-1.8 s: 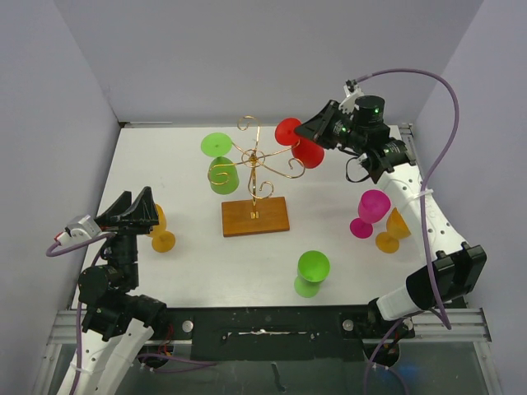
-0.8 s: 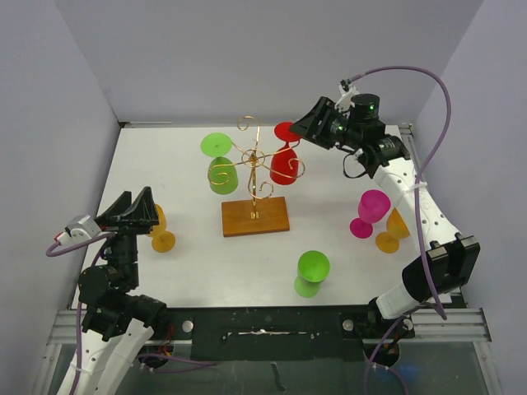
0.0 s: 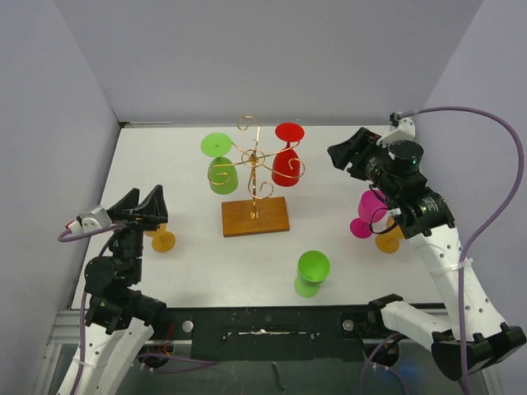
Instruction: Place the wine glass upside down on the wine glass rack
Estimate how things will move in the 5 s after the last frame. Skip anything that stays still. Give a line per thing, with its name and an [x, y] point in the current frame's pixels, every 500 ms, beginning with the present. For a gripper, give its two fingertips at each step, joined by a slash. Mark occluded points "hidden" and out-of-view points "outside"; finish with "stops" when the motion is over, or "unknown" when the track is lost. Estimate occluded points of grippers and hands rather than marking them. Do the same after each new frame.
magenta wine glass: [371, 211] [371, 211] [371, 211] [373, 210] [374, 189] [372, 167] [366, 153] [355, 151] [343, 153] [332, 154] [322, 155]
robot's left gripper: [138, 187]/[158, 184] [153, 182]/[174, 183] [156, 179]/[177, 181] [157, 179]/[178, 183] [150, 173]/[172, 175] [165, 142]/[175, 143] [217, 141]/[218, 138] [304, 153]/[308, 150] [313, 149]/[318, 144] [306, 141]/[308, 138] [294, 137]/[295, 136]
robot's right gripper: [331, 148]/[347, 154] [360, 200]/[369, 203] [358, 204]/[366, 205] [362, 203]/[362, 203] [368, 182]/[368, 182] [369, 166]/[369, 166] [368, 160]/[368, 160] [370, 162]/[370, 162] [366, 167]/[366, 167] [347, 170]/[347, 170] [334, 178]/[334, 178]

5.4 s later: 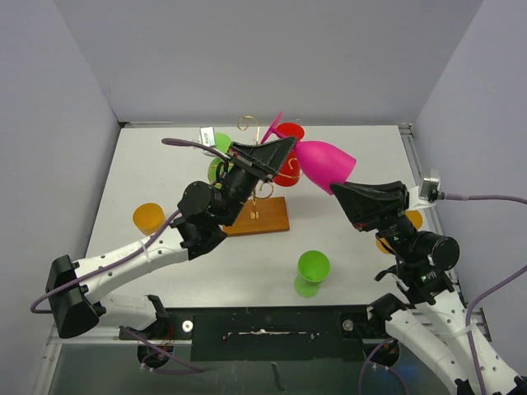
magenta wine glass: [315, 156] [300, 171] [277, 195] [258, 217] [256, 221] [255, 221] [259, 217] [276, 216] [288, 198] [279, 190] [270, 192]
robot's left gripper: [291, 136]/[292, 135] [281, 130]/[281, 130] [270, 156]/[270, 156] [260, 204]/[260, 204] [260, 211]/[260, 211] [259, 212]/[259, 212] [257, 208]/[261, 221] [240, 201]/[249, 220] [211, 195]/[226, 212] [204, 191]/[221, 207] [204, 190]/[220, 206]
robot's right gripper: [331, 180]/[331, 180] [326, 185]/[333, 175] [335, 184]/[349, 172] [303, 178]/[312, 166] [285, 189]/[290, 178] [260, 200]/[262, 198] [261, 201]/[261, 201] [279, 195]/[279, 195] [290, 176]/[290, 176] [281, 168]/[281, 168] [272, 170]/[272, 170]

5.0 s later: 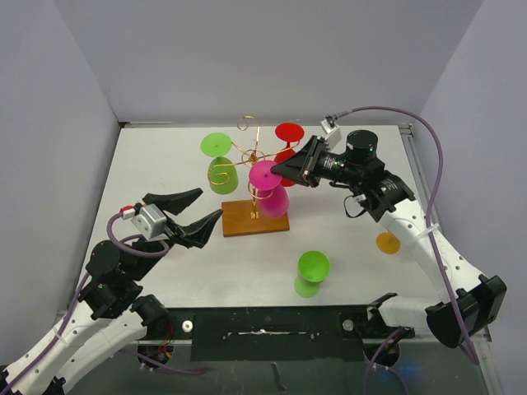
magenta wine glass: [269, 193] [265, 196] [263, 200] [266, 202] [273, 201] [275, 201] [268, 207] stops
green wine glass: [311, 272] [311, 272] [311, 272] [311, 272] [311, 272] [311, 272] [311, 272] [311, 272] [311, 272] [311, 272] [314, 258]
robot's right gripper: [272, 170]/[272, 170] [263, 174]/[263, 175] [263, 179]/[263, 179] [266, 182]/[266, 182] [272, 181]/[273, 181] [276, 179]/[276, 180] [275, 180]/[281, 183] [294, 188]/[306, 189] [326, 227]/[342, 223] [322, 253]/[335, 248] [320, 257]/[326, 255]

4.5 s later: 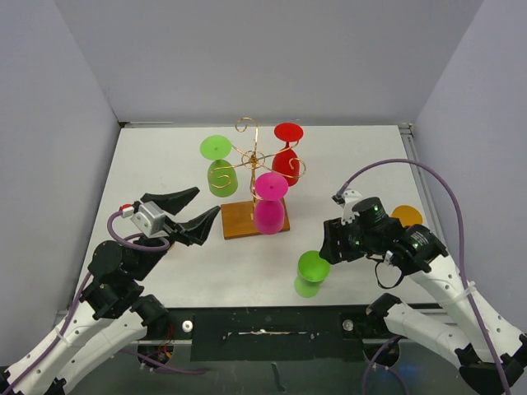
green wine glass: [311, 272] [314, 258] [316, 244] [319, 230] [336, 170] [305, 143] [245, 140] [238, 142] [233, 145] [229, 151] [209, 168]
robot's left gripper: [200, 189]/[218, 203] [199, 188]/[217, 202] [199, 188]/[217, 202] [201, 187]/[218, 201] [197, 165]/[213, 175] [207, 152]/[217, 157] [213, 133]/[217, 131] [207, 121]/[207, 119] [204, 117]/[204, 117] [205, 123]/[205, 123] [194, 143]/[194, 143]
robot's right gripper: [322, 253]/[335, 248] [320, 257]/[326, 255] [316, 260]/[316, 260] [337, 225]/[337, 225] [371, 170]/[371, 170] [337, 141]/[337, 141] [278, 139]/[278, 139] [274, 140]/[274, 140] [265, 143]/[265, 143] [263, 154]/[270, 146] [265, 160]/[278, 148]

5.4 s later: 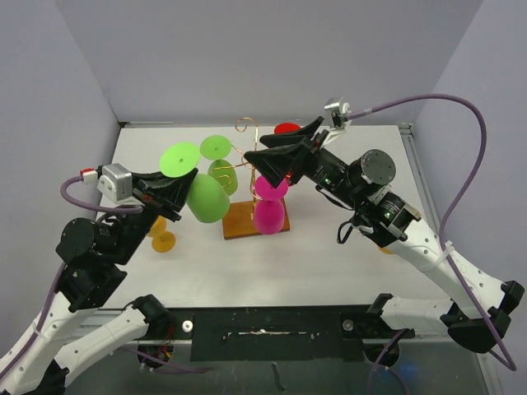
green wine glass: [199, 187] [207, 203] [211, 209] [215, 208] [223, 199] [232, 194] [236, 185] [232, 182] [227, 179] [224, 180] [223, 183]
robot's left gripper: [196, 165]/[196, 165] [213, 189]/[213, 189] [215, 192]/[215, 192] [214, 194]/[217, 197] [203, 196]/[216, 207] [190, 196]/[203, 203] [178, 193]/[191, 198] stops
robot's right gripper: [247, 151]/[259, 138] [216, 170]/[228, 160] [209, 181]/[215, 179] [211, 182]/[213, 182] [218, 180]/[218, 180] [230, 170]/[230, 170] [236, 162]/[236, 162] [231, 157]/[231, 157] [223, 156]/[223, 156] [218, 159]/[218, 159] [216, 162]/[216, 162]

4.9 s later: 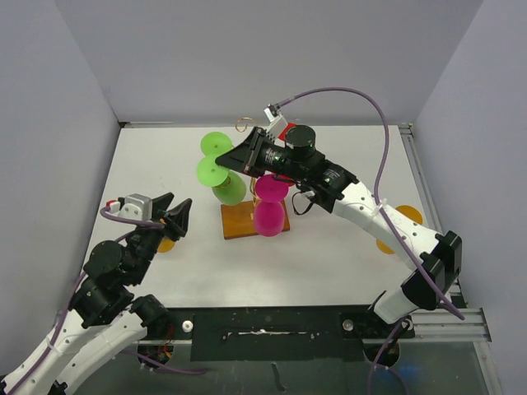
green wine glass: [224, 182] [221, 186] [222, 188] [229, 188] [231, 196] [228, 201] stops
orange wine glass: [154, 225] [154, 225] [154, 225] [154, 225] [154, 225] [154, 225] [154, 225] [154, 225] [155, 224] [150, 210] [124, 170]
robot's left gripper: [175, 193]/[189, 197] [168, 193]/[182, 196] [158, 193]/[172, 195] [158, 193]/[172, 195] [161, 192]/[175, 194] [152, 195]/[175, 193] [156, 197]/[176, 192] [148, 201]/[160, 195] [160, 208]/[165, 206] [159, 199]/[159, 199] [126, 162]/[126, 162]
robot's right gripper: [217, 161]/[217, 161] [212, 167]/[212, 167] [212, 169]/[212, 169] [217, 170]/[217, 170] [226, 163]/[230, 163] [234, 162]/[242, 163] [247, 154]/[256, 153] [258, 163]/[268, 158] [264, 162]/[274, 156] [259, 162]/[270, 156] [253, 150]/[265, 146]

